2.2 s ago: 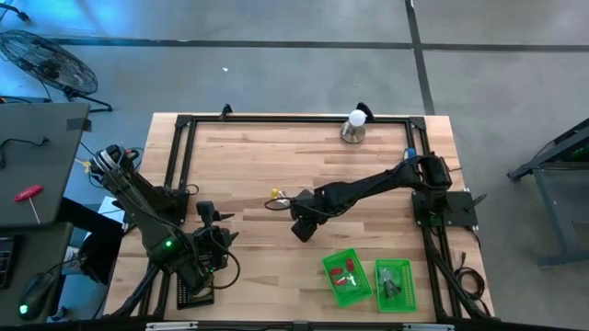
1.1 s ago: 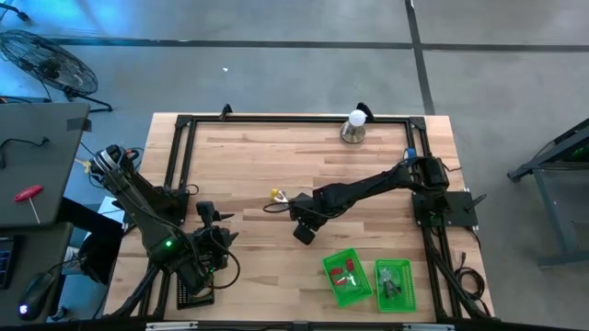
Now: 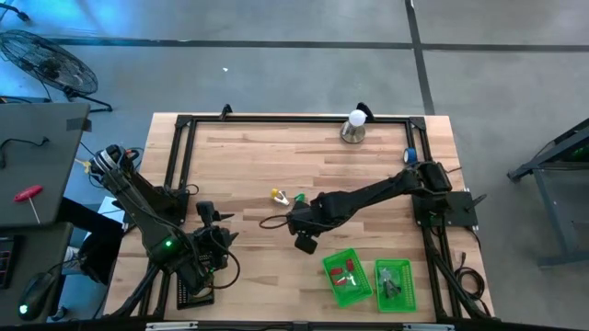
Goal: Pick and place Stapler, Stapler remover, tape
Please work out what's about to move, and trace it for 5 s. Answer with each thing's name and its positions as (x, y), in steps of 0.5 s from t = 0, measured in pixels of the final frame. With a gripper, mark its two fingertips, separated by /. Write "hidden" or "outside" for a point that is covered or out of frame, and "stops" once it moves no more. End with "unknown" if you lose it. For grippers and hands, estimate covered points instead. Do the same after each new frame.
robot's left gripper: (234, 214)/(238, 232) (234, 215)/(238, 233) (235, 213)/(240, 230) (237, 210)/(241, 227) (237, 209)/(242, 226) (238, 212)/(243, 229) (238, 217)/(242, 235) (247, 210)/(250, 227) (262, 198)/(259, 214) (271, 194)/(267, 208) (273, 189)/(269, 203)
robot's right gripper: (309, 228)/(309, 228) (340, 252)/(340, 252) (374, 292)/(374, 292) (399, 303)/(399, 303) (398, 302)/(399, 301) (393, 298)/(399, 295) (358, 284)/(361, 279) (344, 275)/(349, 266) (340, 273)/(345, 264) stops

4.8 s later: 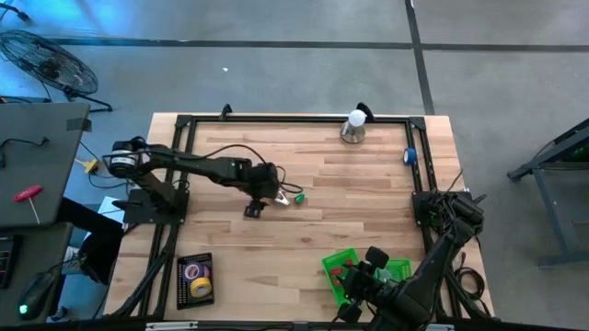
small yellow stapler: hidden hidden hidden hidden hidden (265, 231) (259, 246) (252, 262) (250, 268) stops
robot's left gripper: (272, 190)/(268, 205) (274, 189)/(270, 203) (275, 190)/(271, 204) (275, 189)/(274, 198) (266, 194)/(265, 203) (268, 244)/(263, 254) (265, 254)/(260, 264) (256, 264)/(252, 272) stops
robot's right gripper: (337, 274)/(342, 265) (335, 276)/(340, 267) (335, 277)/(340, 267) (335, 277)/(340, 267) (335, 277)/(339, 267) (321, 277)/(326, 267) (291, 306)/(291, 294) (269, 274)/(272, 264) (276, 267)/(275, 258) (267, 270)/(265, 260) (256, 271)/(253, 261)

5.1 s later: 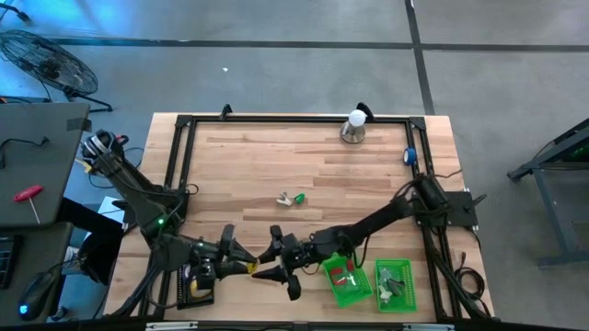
small yellow stapler: (252, 267) (258, 266) (264, 265) (268, 265) hidden hidden hidden hidden (352, 283) stops
robot's left gripper: (257, 262)/(253, 271) (262, 259)/(257, 267) (264, 257)/(253, 276) (264, 255)/(253, 276) (265, 242)/(257, 267) (263, 223)/(261, 248) (265, 212)/(265, 239) (266, 196)/(268, 222) (265, 201)/(267, 227) (256, 219)/(257, 246) (254, 220)/(255, 247)
robot's right gripper: (253, 274)/(251, 264) (250, 275)/(247, 265) (251, 279)/(249, 274) (291, 254)/(292, 249) (337, 279)/(338, 275) (335, 280)/(340, 265) (328, 271)/(333, 254) (328, 275)/(333, 258) (347, 218)/(359, 203) (382, 172)/(398, 165) (401, 163)/(417, 159)

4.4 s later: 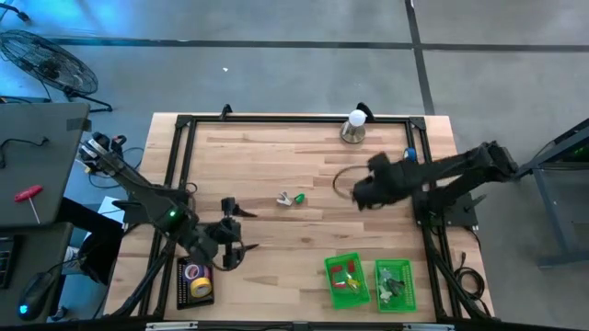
blue tape roll: (410, 156) hidden hidden hidden hidden hidden hidden hidden hidden hidden (340, 212)
robot's left gripper: (258, 216)/(259, 243) (254, 220)/(255, 247) (254, 219)/(255, 247) (255, 223)/(257, 249) (257, 228)/(258, 254) (257, 228)/(258, 254) (257, 228)/(258, 254) (257, 220)/(261, 246) (257, 221)/(260, 247) (257, 221)/(260, 247) (260, 217)/(265, 242)
robot's right gripper: (374, 178)/(390, 169) (401, 165)/(418, 161) (402, 158)/(418, 156) (400, 154)/(415, 152) (402, 158)/(417, 155) (403, 157)/(418, 155) (407, 160)/(422, 158) (407, 157)/(421, 154) (408, 159)/(412, 157) (385, 162)/(389, 160) (335, 206)/(335, 202)

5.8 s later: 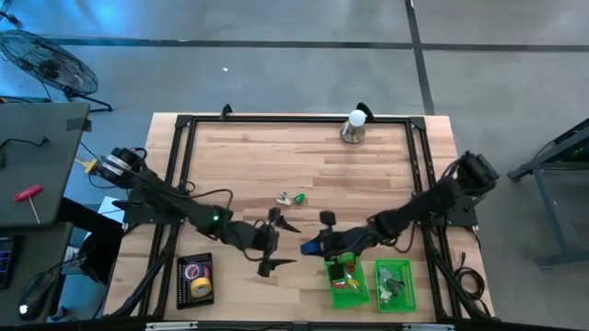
blue tape roll: (310, 247) (304, 247) (301, 247) (301, 246) (301, 244) (292, 243) (272, 248) (233, 263) hidden hidden hidden
robot's left gripper: (301, 233)/(296, 261) (301, 237)/(296, 264) (299, 239)/(297, 252) (298, 242)/(297, 249) (298, 241)/(297, 248) (296, 239)/(295, 245) (270, 247)/(269, 254) (227, 257)/(228, 263) (206, 275)/(207, 281) (198, 280)/(199, 286) (194, 275)/(197, 281)
robot's right gripper: (305, 253)/(304, 247) (295, 252)/(295, 247) (296, 253)/(295, 247) (296, 252)/(296, 246) (296, 251)/(295, 242) (302, 258)/(301, 240) (324, 245)/(328, 228) (326, 243)/(331, 226) stops

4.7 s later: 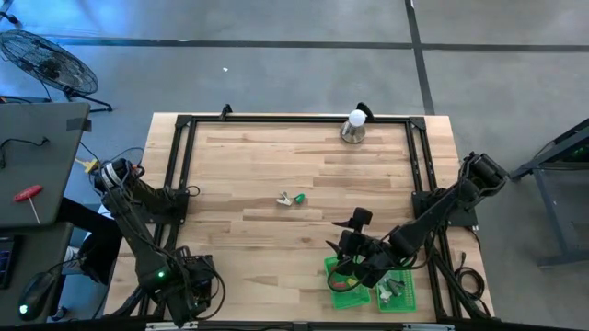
robot's left gripper: (197, 280)/(199, 286) (194, 274)/(197, 280) (193, 272)/(196, 278) (190, 266)/(193, 271) (188, 257)/(195, 271) (180, 244)/(189, 258) (207, 225)/(215, 239) (231, 192)/(240, 205) (259, 191)/(262, 206) (277, 200)/(273, 214) (281, 200)/(277, 213)

